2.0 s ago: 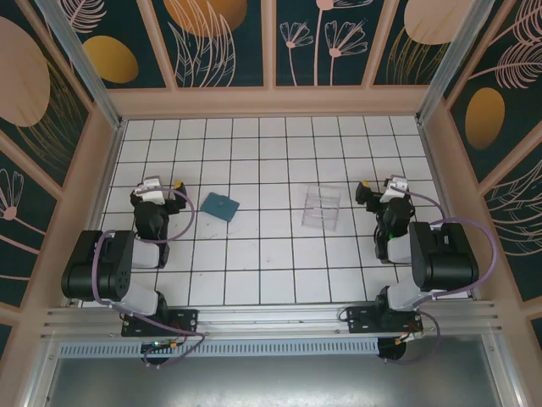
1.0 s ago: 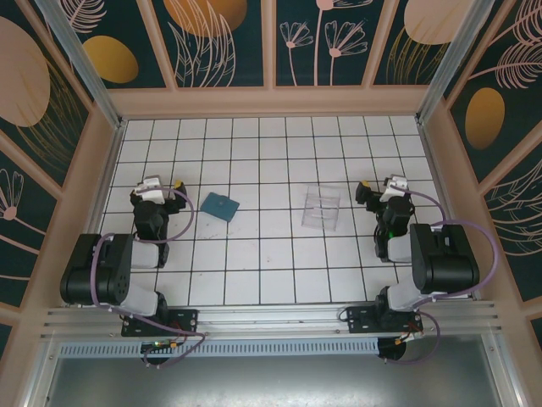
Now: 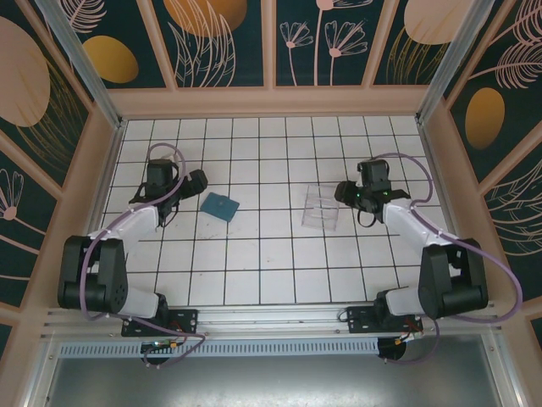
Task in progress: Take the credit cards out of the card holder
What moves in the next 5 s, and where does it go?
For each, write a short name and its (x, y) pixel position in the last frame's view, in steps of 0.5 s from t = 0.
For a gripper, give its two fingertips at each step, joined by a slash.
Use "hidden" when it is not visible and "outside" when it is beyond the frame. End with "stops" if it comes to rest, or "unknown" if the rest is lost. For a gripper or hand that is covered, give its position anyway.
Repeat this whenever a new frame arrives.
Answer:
teal card holder: (219, 207) (223, 208) (227, 209) (230, 210) (240, 220) (259, 238) (269, 247) (272, 251) (271, 253) (274, 261) (273, 256)
clear plastic card stand: (321, 208) (313, 203) (304, 199) (296, 194) (289, 192) stops
robot's left gripper: (176, 186)/(200, 177) (193, 192)/(216, 185) (206, 200)/(226, 195) (216, 212)/(235, 209) (225, 224)/(242, 224) (244, 238)/(259, 242) (255, 246)/(274, 254) (247, 263)/(263, 264) (257, 265)/(266, 263) (253, 259)/(261, 256) (265, 241)/(274, 240)
robot's right gripper: (340, 192)/(352, 197) (336, 193)/(341, 194) (330, 192)/(332, 193) (313, 183)/(314, 183) (301, 179)/(307, 180) (306, 172)/(318, 173) (301, 194)/(314, 195) (284, 238)/(294, 236) (277, 243)/(286, 241) (275, 260)/(283, 259) (276, 256)/(287, 252)

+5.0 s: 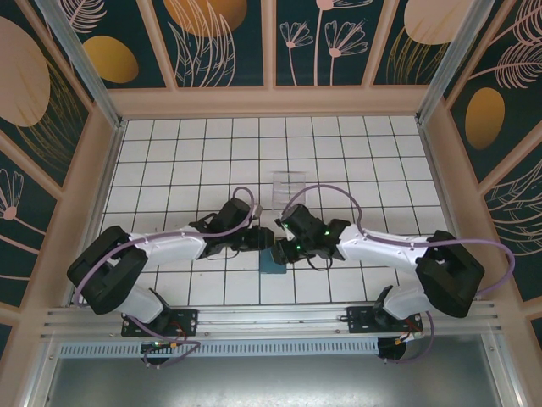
teal card holder: (273, 256) (273, 256) (273, 256) (269, 256) (263, 256) (260, 256) stops
robot's left gripper: (265, 241)/(274, 240) (248, 242)/(257, 240) (241, 248)/(250, 245) (244, 251)/(252, 247) (254, 250)/(259, 247) (254, 252)/(258, 249) (252, 248)/(257, 246) (239, 247)/(245, 244) (233, 252)/(240, 249) (235, 251)/(242, 249) (247, 245)/(258, 244)
robot's right gripper: (276, 255)/(287, 251) (275, 257)/(280, 246) (275, 261)/(278, 249) (275, 257)/(275, 253) (264, 255)/(265, 253) (266, 255)/(267, 250) (268, 247)/(276, 239) (264, 239)/(282, 239) (262, 251)/(280, 251) (278, 255)/(283, 255) (276, 249)/(277, 249)

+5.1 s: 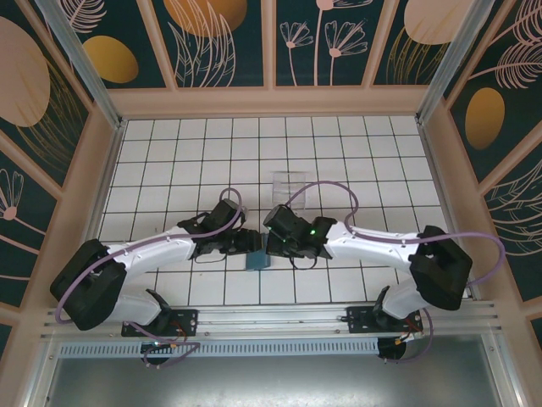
teal card holder: (258, 252) (258, 250) (258, 250) (261, 250) (269, 253) (274, 258) (273, 260) (273, 261) (275, 261) stops
pale pink credit card: hidden hidden hidden (266, 248) (276, 253) (281, 259) stops
robot's left gripper: (247, 246)/(260, 244) (247, 243)/(262, 241) (245, 244)/(254, 243) (244, 245)/(246, 245) (249, 249)/(250, 249) (255, 253)/(256, 253) (242, 257)/(252, 254) (240, 259)/(248, 257) (236, 255)/(248, 253) (250, 231)/(259, 229) (273, 233)/(278, 232)
robot's right gripper: (274, 246)/(275, 246) (269, 240)/(270, 240) (271, 239)/(271, 239) (281, 238)/(281, 238) (298, 247)/(300, 248) (291, 234)/(306, 236) (277, 246)/(297, 247) (273, 255)/(302, 254) (274, 256)/(303, 255) (272, 239)/(296, 242) (286, 254)/(299, 257)

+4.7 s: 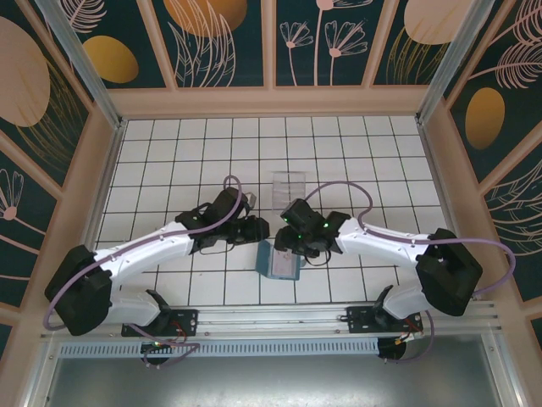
robot's left gripper: (261, 233)/(268, 232) (277, 237)/(281, 236) (275, 244)/(279, 243) (262, 262)/(263, 262) (261, 266)/(261, 265) (262, 260)/(264, 260) (269, 253)/(273, 251) stops
robot's right gripper: (280, 244)/(298, 248) (287, 257)/(297, 259) (288, 256)/(298, 258) (277, 243)/(289, 247) (278, 258)/(289, 261) (287, 260)/(295, 262) stops

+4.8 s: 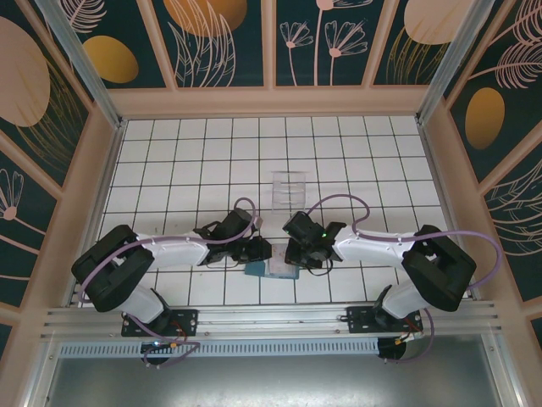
pale pink credit card: (280, 259) (280, 259) (277, 258) (269, 253) (261, 248) (270, 228) (283, 203) (289, 191) (288, 195) stops
robot's left gripper: (267, 255)/(271, 254) (270, 257)/(273, 256) (271, 257)/(272, 257) (266, 255)/(267, 255) (257, 247)/(258, 247) (258, 231)/(258, 231) (275, 206)/(275, 207) (291, 189)/(291, 190) (294, 188)/(294, 189) (287, 193)/(287, 194) (286, 194)/(286, 195)
robot's right gripper: (291, 259)/(297, 261) (291, 259)/(297, 261) (291, 259)/(296, 261) (291, 259)/(296, 261) (291, 259)/(297, 260) (289, 251)/(298, 252) (308, 224)/(317, 227) (332, 211)/(341, 215) (332, 213)/(341, 216) stops

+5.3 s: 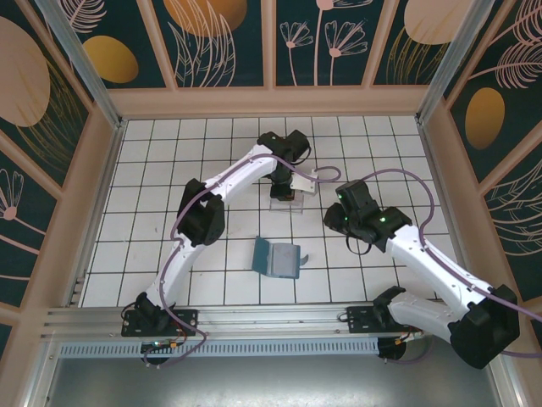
robot's left gripper: (286, 198)/(286, 199) (291, 183)/(291, 191) (283, 160)/(288, 169) (250, 180)/(261, 183) (274, 209)/(280, 209) (284, 240)/(289, 241) (282, 250)/(293, 252) (279, 249)/(291, 250) (279, 250)/(290, 252) (279, 250)/(284, 251) (279, 252)/(291, 254)
robot's right gripper: (330, 217)/(339, 221) (330, 217)/(338, 220) (309, 226)/(317, 229) (286, 246)/(296, 248) (298, 259)/(304, 260) (306, 262)/(308, 263) stops

